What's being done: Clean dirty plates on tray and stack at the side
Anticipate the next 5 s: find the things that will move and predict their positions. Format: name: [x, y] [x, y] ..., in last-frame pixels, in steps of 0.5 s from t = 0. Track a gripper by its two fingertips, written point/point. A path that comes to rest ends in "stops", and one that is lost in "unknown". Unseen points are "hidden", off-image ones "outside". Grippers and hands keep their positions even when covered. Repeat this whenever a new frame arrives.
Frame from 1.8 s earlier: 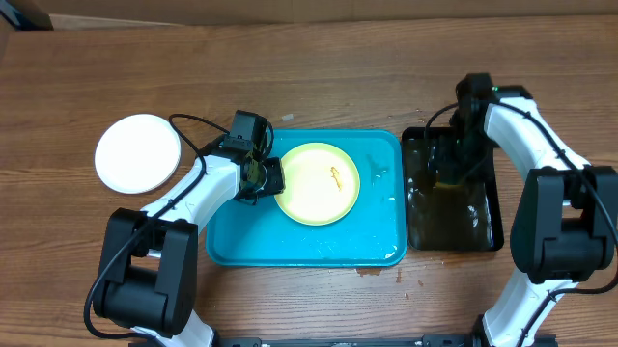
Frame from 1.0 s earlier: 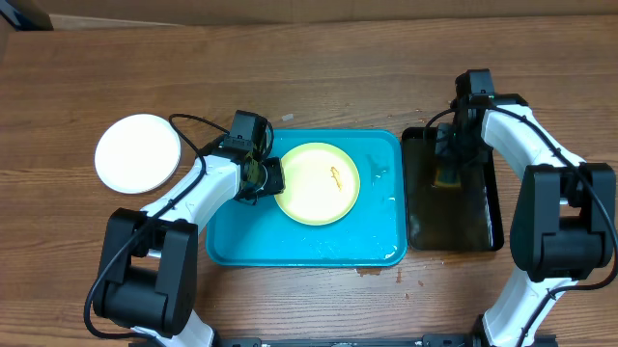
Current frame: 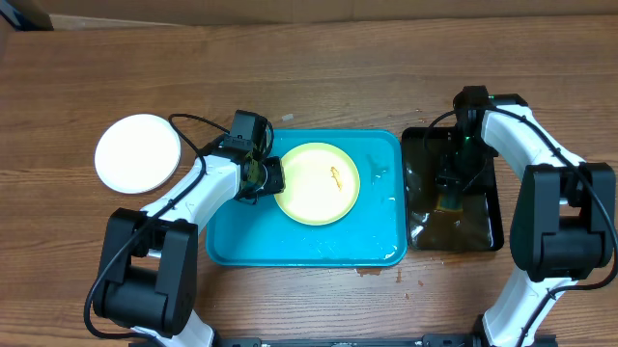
green and yellow sponge: [449, 195] [448, 193] [447, 192] [445, 192] [446, 184] [449, 176] [426, 171] [375, 161] [346, 178] [345, 179] [350, 176]
robot's right gripper: [442, 191]/[463, 195] [450, 193]/[450, 193] [449, 187]/[449, 187] [449, 187]/[449, 187] [449, 181]/[449, 181] [450, 172]/[451, 172] [448, 167]/[448, 167] [368, 154]/[368, 154] [350, 168]/[350, 168] [346, 173]/[346, 173] [331, 180]/[331, 180]

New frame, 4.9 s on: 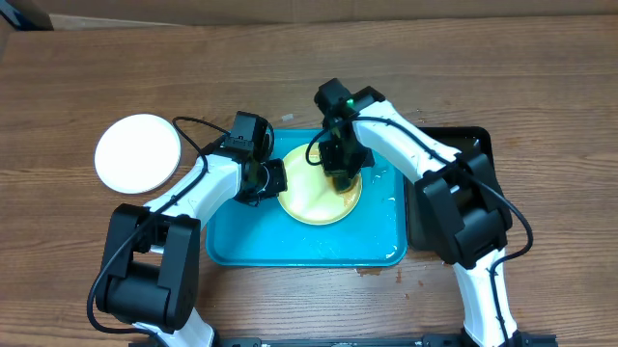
yellow plate: [320, 184] [320, 184] [321, 183] [321, 183] [323, 183] [326, 183] [318, 177] [319, 155] [377, 156] [436, 158] [469, 147]
green and yellow sponge: [344, 179] [376, 164] [409, 152] [443, 182] [443, 180] [443, 178] [443, 178] [443, 178] hidden hidden hidden
robot's left gripper: [278, 188]/[278, 188] [279, 188]/[279, 188] [276, 188]/[282, 187] [276, 189]/[282, 187] [273, 189]/[285, 186] [285, 192]/[288, 192] [275, 178]/[275, 178] [275, 152]/[275, 152] [319, 129]/[319, 129] [396, 146]/[396, 146] [437, 133]/[437, 133]
robot's right gripper: [338, 177]/[338, 177] [314, 178]/[314, 178] [412, 151]/[412, 151] [442, 178]/[448, 179] [442, 154]/[479, 161] [506, 126]/[550, 149] [510, 118]/[553, 140] stops

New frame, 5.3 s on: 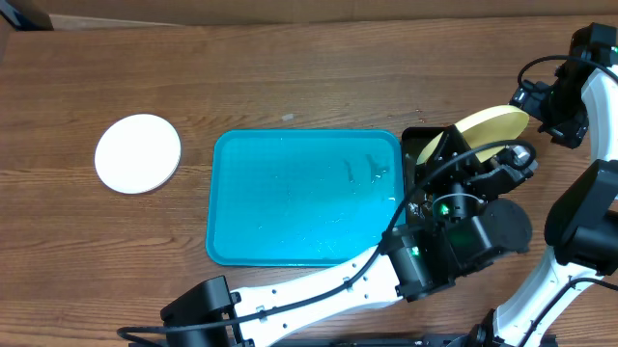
yellow plate: [473, 139] [466, 138] [415, 130] [296, 127] [132, 127] [129, 145] [136, 153] stops
robot's left gripper: [449, 127]/[449, 127] [441, 128]/[441, 128] [395, 134]/[395, 134] [215, 122]/[216, 122] [102, 159]/[103, 159] [90, 166]/[90, 166] [108, 164]/[130, 132] [184, 131]/[217, 113] [187, 132]/[223, 116] stops
robot's right gripper: [510, 117]/[553, 140] [510, 117]/[553, 140] [510, 117]/[553, 140] [510, 117]/[553, 140] [510, 117]/[553, 140] [510, 117]/[553, 140] [510, 117]/[553, 140] [510, 117]/[553, 140] [510, 117]/[553, 140] [510, 112]/[554, 135] [545, 71]/[609, 95]

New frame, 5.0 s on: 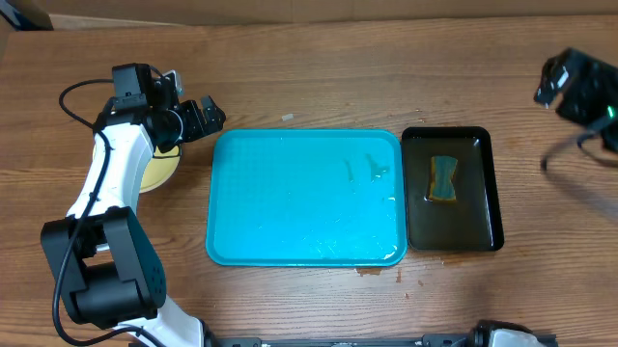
robot's left gripper: [186, 132]/[223, 116] [186, 132]/[223, 116] [186, 132]/[223, 116] [186, 132]/[223, 116] [186, 132]/[223, 116] [186, 132]/[223, 116] [186, 132]/[223, 116] [186, 132]/[223, 116] [186, 132]/[223, 116] [180, 122]/[220, 107] [119, 114]/[186, 116]
robot's right gripper: [545, 71]/[609, 95] [589, 155]/outside [569, 181]/outside [498, 184]/[564, 177] [469, 186]/[522, 182] [448, 199]/[500, 191] stops

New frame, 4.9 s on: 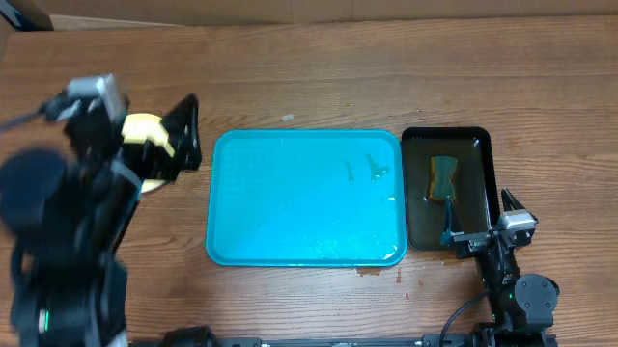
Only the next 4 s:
robot's left gripper: [126, 102]/[189, 101] [161, 192]/[217, 193] [146, 187]/[210, 198] [150, 189]/[206, 191] [167, 207]/[214, 200] stops

